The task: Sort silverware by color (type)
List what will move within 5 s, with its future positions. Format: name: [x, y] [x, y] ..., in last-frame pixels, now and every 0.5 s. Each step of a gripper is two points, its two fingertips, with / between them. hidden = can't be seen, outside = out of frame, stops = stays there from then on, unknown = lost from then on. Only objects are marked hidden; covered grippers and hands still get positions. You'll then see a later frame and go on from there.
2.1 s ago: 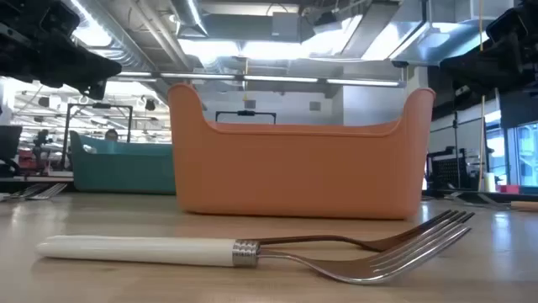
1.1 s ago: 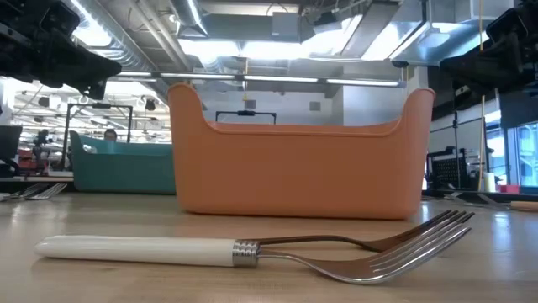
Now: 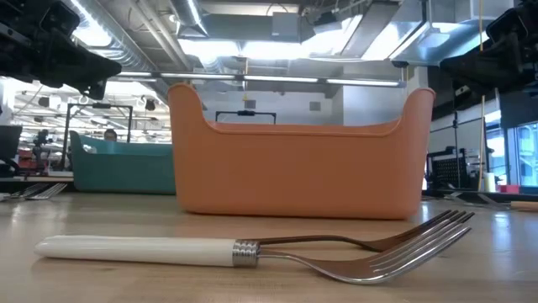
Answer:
robot's left gripper: [119, 68]/[118, 67] [119, 67]/[119, 67] [127, 19]/[126, 18] [150, 41]/[150, 40] [168, 69]/[168, 69] [169, 52]/[168, 52] [165, 45]/[165, 45] [165, 44]/[165, 43] [164, 38]/[164, 38] stops
robot's right gripper: [444, 68]/[444, 68] [444, 67]/[444, 67] [426, 58]/[426, 58] [408, 78]/[408, 78] [394, 122]/[394, 122] [431, 165]/[431, 165] [431, 186]/[435, 183] [433, 199]/[436, 196] [430, 197]/[430, 197] [425, 194]/[425, 194] [393, 145]/[393, 145]

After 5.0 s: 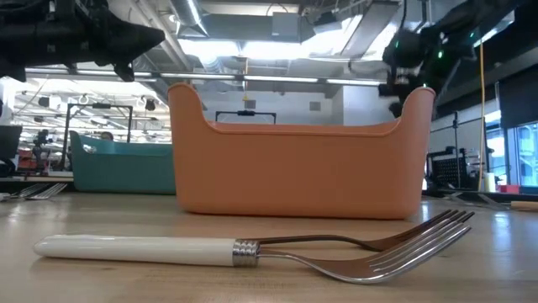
robot's right gripper: [393, 145]/[393, 145] [352, 94]/[352, 94] [375, 144]/[382, 144] [365, 186]/[372, 186] [360, 199]/[366, 198] [373, 201]/[373, 201] [378, 169]/[378, 169] [389, 167]/[389, 167] [376, 184]/[383, 184] [382, 200]/[385, 200] [387, 185]/[387, 185]

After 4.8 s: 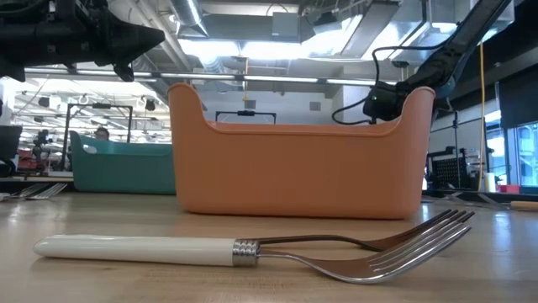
robot's right gripper: [385, 197]/[385, 197] [385, 157]/[385, 157] [337, 92]/[337, 92] [298, 105]/[298, 105] [296, 141]/[296, 141] [292, 138]/[294, 139] [292, 66]/[293, 69] [346, 46]/[342, 51] [382, 88]/[384, 88] [390, 137]/[396, 136] [396, 178]/[408, 174]

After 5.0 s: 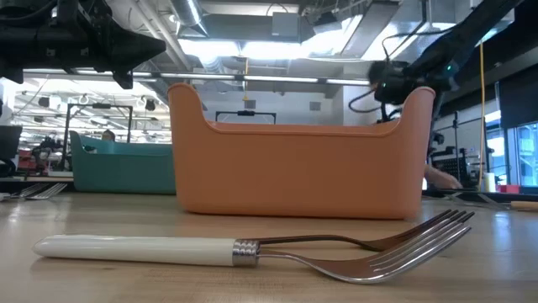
fork with orange handle: [412, 197] [412, 197] [412, 197] [412, 197] [412, 197] [413, 198] [413, 198] [413, 198] [413, 198] [403, 179] [379, 132]
robot's right gripper: [396, 178]/[408, 174] [390, 187]/[397, 184] [388, 193]/[394, 190] [383, 198]/[389, 195] [383, 195]/[384, 194] [378, 168]/[378, 168] [397, 186]/[402, 185] [398, 199]/[404, 196] [400, 201]/[400, 201] [396, 183]/[397, 183] [378, 131]/[378, 131]

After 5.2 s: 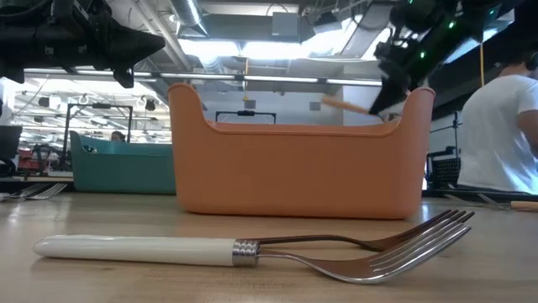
fork with orange handle: [370, 113] [349, 72] [330, 49] [305, 74] [290, 111] [290, 129] hidden hidden hidden hidden hidden
robot's left gripper: [163, 41]/[163, 40] [151, 11]/[150, 10] outside [190, 10]/[190, 9] [191, 10]/[190, 10] [191, 11]/[190, 10] [191, 11]/[190, 10] [191, 11]/[190, 10] [190, 18]/[190, 17] stops
robot's right gripper: [370, 112]/[370, 112] [349, 72]/[349, 72] [338, 42]/[338, 42] [316, 87]/[316, 87] [300, 127]/[300, 127] [303, 138]/[303, 138] [301, 138]/[301, 138] [306, 118]/[306, 120] [399, 69]/[394, 77] [459, 138]/[459, 134] [490, 183]/[494, 178]

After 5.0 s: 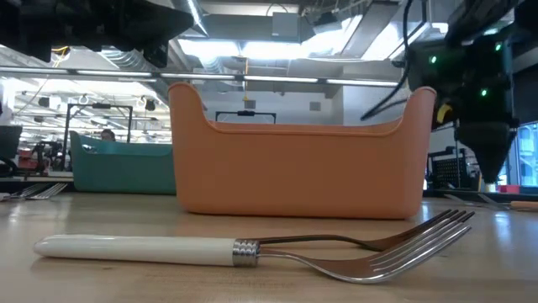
fork with orange handle: [509, 205] [511, 205] [512, 205] [510, 204] [509, 203] [509, 203] [509, 203] [508, 202] [487, 187] [440, 152] [407, 120]
robot's right gripper: [490, 183]/[494, 178] [505, 203]/[508, 196] [509, 209]/[510, 202] [481, 208]/[485, 202] [492, 204]/[496, 194] [502, 199]/[505, 188] [502, 210]/[508, 205] [504, 210]/[505, 209] [473, 188]/[473, 188] [416, 137]/[417, 137] [383, 95]/[383, 95]

